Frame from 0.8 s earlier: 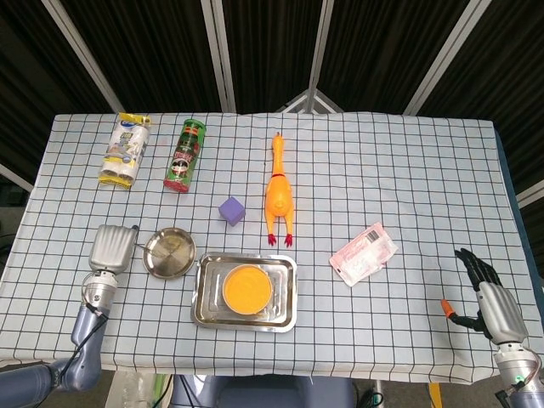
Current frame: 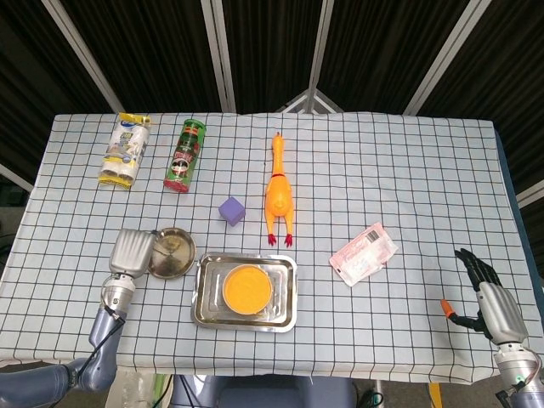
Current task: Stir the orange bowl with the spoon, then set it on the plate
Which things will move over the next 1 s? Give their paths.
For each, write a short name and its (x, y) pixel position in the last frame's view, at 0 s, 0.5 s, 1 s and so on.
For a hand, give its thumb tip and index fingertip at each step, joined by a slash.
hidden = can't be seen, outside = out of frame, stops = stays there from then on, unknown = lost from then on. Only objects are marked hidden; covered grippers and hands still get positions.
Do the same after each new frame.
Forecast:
metal spoon: (162, 249) (155, 256) (153, 257)
left robot hand: (152, 247)/(156, 233) (137, 259)/(141, 224) (116, 255)/(120, 214)

